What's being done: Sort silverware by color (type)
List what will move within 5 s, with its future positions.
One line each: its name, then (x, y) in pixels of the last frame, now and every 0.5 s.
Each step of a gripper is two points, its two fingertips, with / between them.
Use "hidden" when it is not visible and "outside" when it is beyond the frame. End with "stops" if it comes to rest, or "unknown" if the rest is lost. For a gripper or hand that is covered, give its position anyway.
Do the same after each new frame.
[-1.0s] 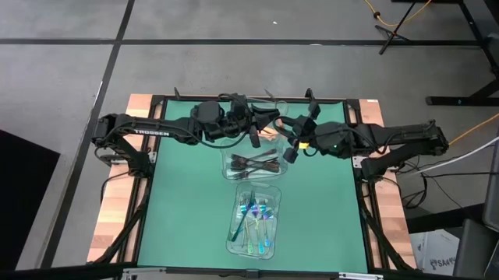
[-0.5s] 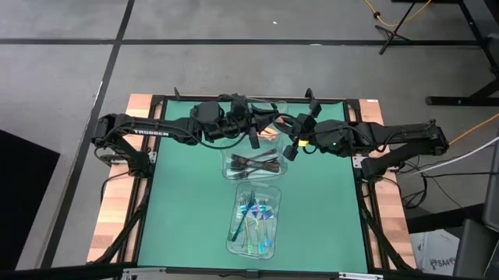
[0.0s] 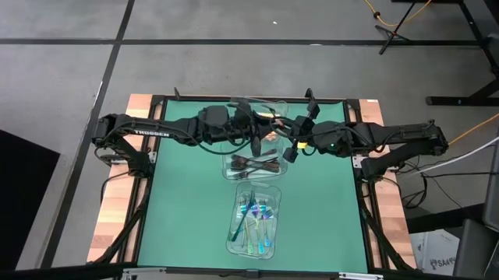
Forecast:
fork with peach handle: (274, 117) (272, 119) (264, 104) (254, 107) (254, 111) (256, 113) stops
robot's left gripper: (278, 120)/(279, 124) (260, 141)/(261, 145) (251, 158)/(251, 163) (220, 158)/(219, 163) (202, 155)/(202, 160) (193, 150)/(193, 155) stops
robot's right gripper: (277, 124)/(278, 124) (282, 122)/(282, 122) (273, 110)/(274, 110) (264, 111)/(264, 110) (261, 115)/(261, 115) (263, 118)/(263, 117) (268, 120)/(268, 120) (268, 121)/(269, 117) (266, 117)/(267, 113) (272, 124)/(273, 122) (302, 144)/(302, 144)

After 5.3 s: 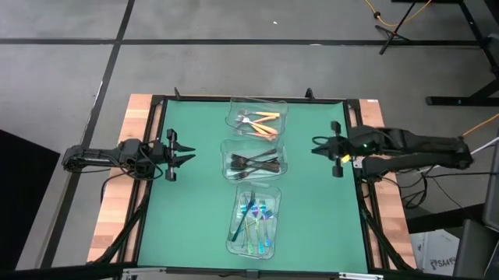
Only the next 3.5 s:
robot's right gripper: (311, 151)/(311, 151) (328, 150)/(328, 149) (326, 151)/(326, 151) (315, 158)/(315, 158) stops

